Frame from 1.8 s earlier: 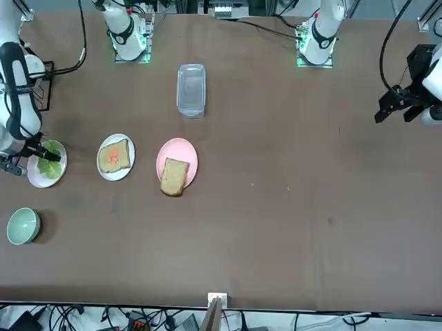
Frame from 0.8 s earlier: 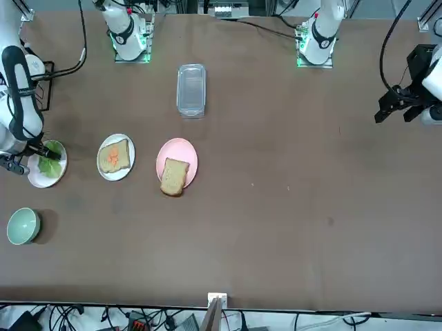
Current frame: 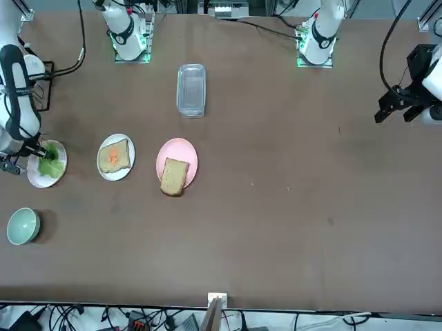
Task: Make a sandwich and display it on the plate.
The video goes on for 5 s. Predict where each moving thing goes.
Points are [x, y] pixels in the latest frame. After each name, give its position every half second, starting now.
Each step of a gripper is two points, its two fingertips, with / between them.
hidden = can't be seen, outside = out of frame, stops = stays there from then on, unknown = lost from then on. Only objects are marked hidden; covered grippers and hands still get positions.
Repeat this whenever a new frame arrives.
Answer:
green lettuce leaf: [50, 161] [41, 160] [44, 155] [69, 155] [93, 156] [110, 157] [114, 158] stops
left gripper: [53, 154]/[52, 157] [41, 153]/[39, 156] [44, 146]/[42, 149] [67, 144]/[65, 147] [90, 145]/[89, 147] [107, 147]/[106, 150] [113, 147]/[111, 150] [115, 147]/[113, 150] [113, 147]/[111, 149] [113, 146]/[111, 148] [115, 143]/[113, 146]

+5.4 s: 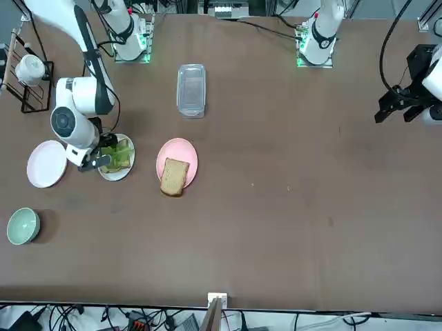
left gripper: [117, 140]/[110, 146] [106, 136]/[102, 143] [109, 139]/[108, 150] [123, 156]/[123, 167] [140, 167]/[142, 178] [158, 177]/[161, 188] [165, 177]/[166, 188] [169, 176]/[169, 187] [172, 174]/[173, 185] stops

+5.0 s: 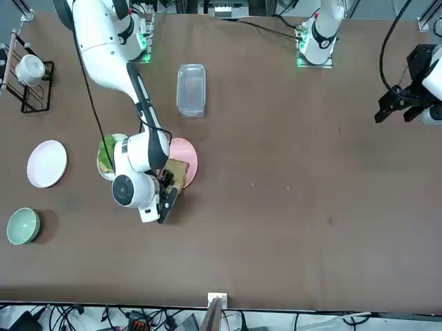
plain bread slice: [174, 177] [174, 177] [174, 175] [175, 174] [174, 173] [173, 173] [171, 173] [165, 174] [156, 176] [138, 175] [122, 170]
left gripper: [172, 174]/[173, 185] [172, 175]/[172, 183] [171, 175]/[172, 180] [171, 174]/[172, 179] [170, 173]/[170, 178] [167, 172]/[168, 177] [164, 171]/[164, 176] [158, 171]/[159, 175] [148, 172]/[149, 177] [128, 176]/[129, 180] [110, 169]/[110, 173]

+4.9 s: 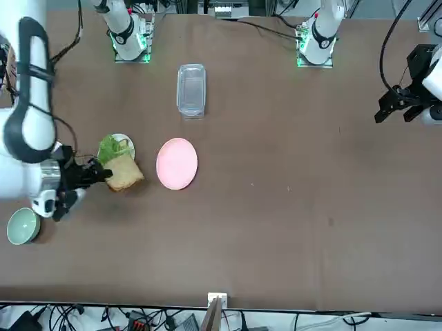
plain bread slice: [124, 172] [117, 163] [110, 154] [109, 150] stops
left gripper: [112, 172]/[112, 175] [104, 162]/[104, 165] [97, 152]/[97, 155] [97, 145]/[97, 149] [97, 142]/[97, 146] [99, 143]/[99, 147] [100, 143]/[100, 147] [101, 143]/[101, 147] [101, 144]/[101, 147] [99, 146]/[99, 149] [99, 146]/[97, 152]

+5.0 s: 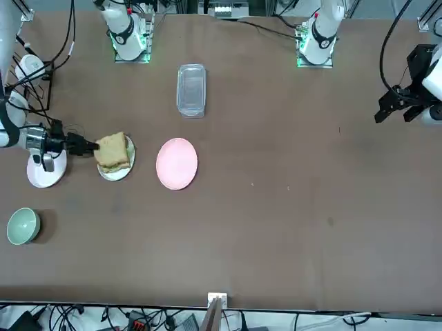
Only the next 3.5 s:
left gripper: [99, 146]/[97, 152] [94, 146]/[94, 156] [86, 148]/[84, 159] [71, 149]/[63, 163] [59, 150]/[45, 165] [50, 153]/[29, 166] [48, 147]/[21, 157] [54, 128]/[25, 133]

